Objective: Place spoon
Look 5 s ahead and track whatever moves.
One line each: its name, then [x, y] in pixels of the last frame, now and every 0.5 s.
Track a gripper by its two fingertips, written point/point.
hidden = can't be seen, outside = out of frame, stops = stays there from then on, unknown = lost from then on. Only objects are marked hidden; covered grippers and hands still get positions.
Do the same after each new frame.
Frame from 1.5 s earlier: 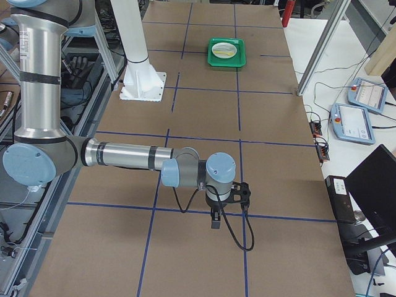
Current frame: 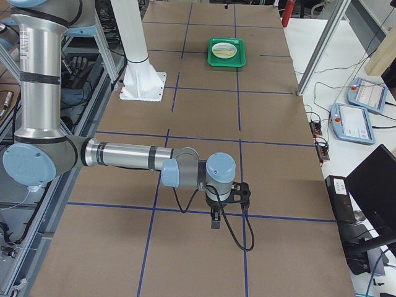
yellow plastic spoon: [225, 53] [225, 53] [225, 53] [225, 53] [225, 53] [225, 53] [225, 53] [225, 54] [225, 57] [226, 59] [226, 61]
right gripper: [226, 9]/[226, 7] [229, 29]/[229, 27] [228, 43]/[228, 42] [225, 50]/[225, 49] [223, 53]/[223, 51] [222, 54]/[222, 52] [222, 54]/[222, 53] [222, 55]/[222, 54] [223, 58]/[223, 56] [224, 60]/[224, 59] [225, 61]/[225, 59]

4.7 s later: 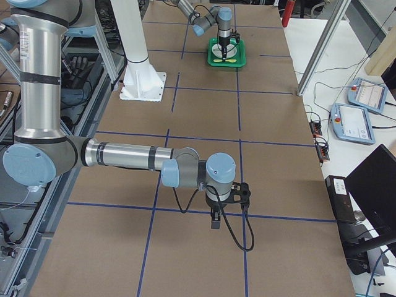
right gripper: [224, 61]/[224, 60] [226, 60]/[226, 59] [228, 59]/[228, 57] [230, 57]/[230, 55] [231, 38]/[231, 37] [233, 20]/[233, 19] outside outside outside outside outside

